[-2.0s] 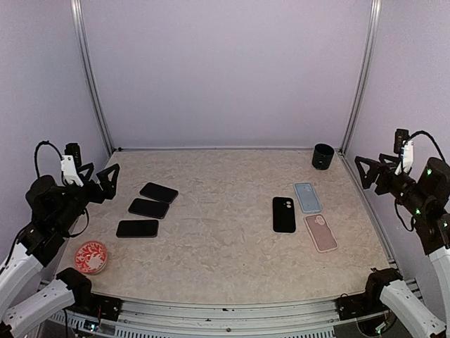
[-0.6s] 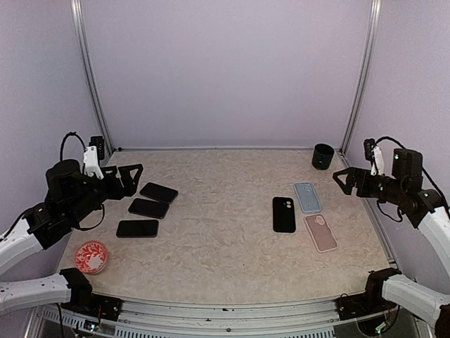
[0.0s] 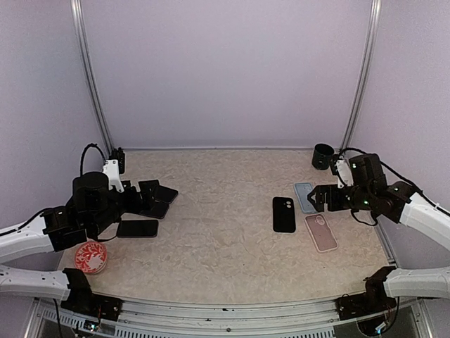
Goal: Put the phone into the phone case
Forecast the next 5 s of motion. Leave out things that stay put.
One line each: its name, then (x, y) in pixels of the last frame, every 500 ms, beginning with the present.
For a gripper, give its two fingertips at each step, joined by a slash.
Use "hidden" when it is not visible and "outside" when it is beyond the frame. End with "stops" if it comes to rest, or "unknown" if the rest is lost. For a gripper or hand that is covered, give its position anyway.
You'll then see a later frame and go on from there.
robot's left gripper: (130, 183)/(158, 183) (127, 191)/(153, 188) (129, 197)/(155, 194) (128, 202)/(153, 198) (115, 217)/(139, 205) (103, 226)/(125, 211) (111, 227)/(133, 214) (118, 228)/(140, 216) (119, 230)/(140, 218) (114, 227)/(136, 214) (120, 227)/(141, 215)
robot's right gripper: (308, 197)/(333, 195) (299, 206)/(324, 202) (299, 208)/(320, 205) (296, 212)/(315, 209) (290, 213)/(311, 209) (284, 218)/(306, 213) (280, 216)/(304, 210) (279, 214)/(304, 207) (274, 215)/(300, 207) stops

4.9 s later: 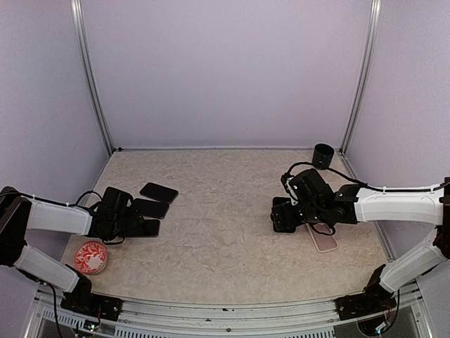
black smartphone: (139, 228) (154, 228) (173, 229) (189, 229) (196, 230) (195, 230) (193, 230) (192, 231) (197, 231) (203, 232) (207, 236)
robot's left gripper: (117, 227)/(139, 215) (131, 228)/(153, 217) (149, 224)/(172, 216) (170, 225)/(194, 219) (169, 229)/(193, 223) (157, 220)/(181, 212) (151, 226)/(175, 218) (143, 221)/(166, 213) (144, 226)/(169, 219) (148, 227)/(170, 219) (159, 232)/(179, 224)
robot's right gripper: (271, 217)/(298, 209) (261, 218)/(287, 210) (240, 227)/(263, 216) (230, 235)/(246, 215) (220, 240)/(228, 214) (210, 244)/(216, 219) (207, 246)/(212, 222) (208, 245)/(211, 225) (208, 243)/(212, 225) (217, 243)/(221, 224) (215, 243)/(220, 223)

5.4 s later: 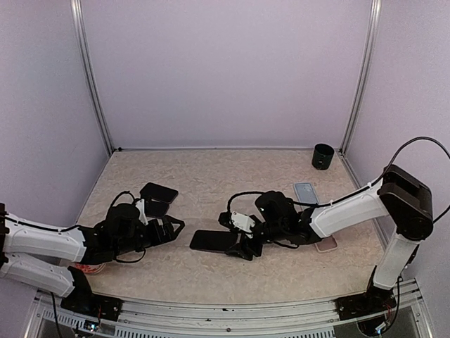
black smartphone: (214, 241) (213, 235) (212, 236) (212, 239) (214, 239) (215, 239) (214, 239) (211, 240) (208, 243) (208, 247) (208, 252)
robot's left gripper: (163, 231)/(183, 224) (174, 231)/(190, 224) (190, 235)/(200, 231) (200, 240)/(205, 238) (204, 241)/(206, 240) (207, 239)/(207, 239) (205, 240)/(205, 240) (202, 241)/(202, 241) (199, 244)/(199, 244) (196, 246)/(197, 247) (198, 252)/(198, 252)
robot's right gripper: (226, 252)/(231, 233) (228, 249)/(233, 226) (230, 255)/(234, 229) (230, 255)/(233, 229) (232, 257)/(235, 230) (235, 256)/(238, 230) (239, 244)/(250, 207) (258, 200)/(278, 177) (263, 200)/(281, 180) (278, 207)/(292, 192) (279, 203)/(290, 193)

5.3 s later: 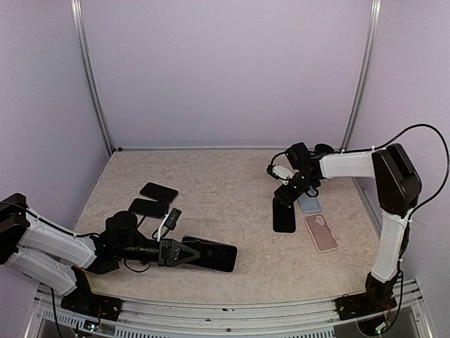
black smartphone: (208, 254) (209, 254) (210, 254) (210, 253) (205, 248) (197, 241) (191, 237) (189, 237) (190, 238) (186, 236) (183, 236)
black phone case: (284, 215) (284, 215) (284, 215) (272, 215) (264, 221) (258, 229) (255, 239) (255, 239) (254, 240) (231, 242) (224, 242)
robot's left gripper: (199, 254)/(199, 255) (200, 254)/(200, 254) (200, 254)/(201, 254) (201, 254)/(201, 255) (199, 251)/(200, 251) (189, 241)/(190, 241) (184, 240)/(185, 240) (182, 239)/(183, 239) (183, 241)/(184, 241) (180, 239)/(181, 239) (176, 240)/(177, 240)
robot's right gripper: (278, 202)/(289, 192) (279, 201)/(289, 193) (281, 203)/(288, 197) (283, 201)/(285, 200) (284, 211)/(284, 211) (282, 224)/(282, 224) (270, 233)/(278, 231) (272, 242)/(288, 237) (266, 247)/(281, 240) (238, 262)/(250, 251) (238, 262)/(251, 247)

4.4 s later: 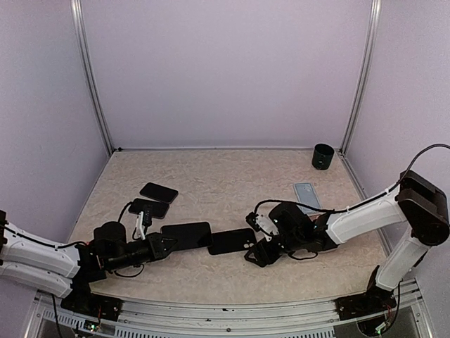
black smartphone: (186, 236) (181, 236) (189, 237) (200, 240) (211, 239) (213, 239) (216, 239) (218, 240) stops
black phone case: (232, 242) (224, 242) (224, 242) (224, 242) (224, 243) (224, 244) stops
robot's left gripper: (180, 239)/(181, 239) (176, 239)/(177, 238) (184, 240)/(185, 239) (196, 243)/(198, 242) (206, 242)/(207, 241) (207, 242)/(209, 241) (211, 242)/(212, 241) (214, 243)/(215, 242) (217, 243)/(218, 242) (218, 243)/(219, 242) (217, 247)/(219, 244)
robot's right gripper: (245, 258)/(258, 248) (236, 267)/(248, 252) (244, 240)/(260, 226) (239, 245)/(256, 235) (236, 250)/(253, 241) (234, 249)/(249, 240) stops

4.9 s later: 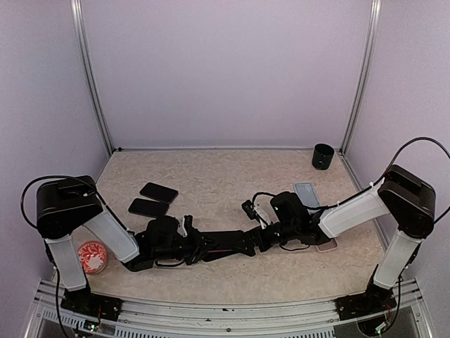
robot's left gripper: (218, 245)/(219, 242) (213, 249)/(218, 243) (209, 248)/(216, 241) (203, 248)/(211, 240) (195, 250)/(203, 242) (194, 253)/(202, 246) (192, 254)/(199, 249) (192, 254)/(198, 249) (193, 253)/(198, 248) (195, 250)/(200, 245) (197, 252)/(203, 247)
robot's right gripper: (231, 248)/(247, 240) (231, 249)/(246, 241) (231, 249)/(246, 241) (231, 250)/(247, 241) (231, 250)/(247, 241) (230, 251)/(245, 242) (232, 251)/(248, 237) (240, 245)/(253, 224) (237, 245)/(252, 229) (235, 249)/(250, 236) (234, 250)/(249, 238)

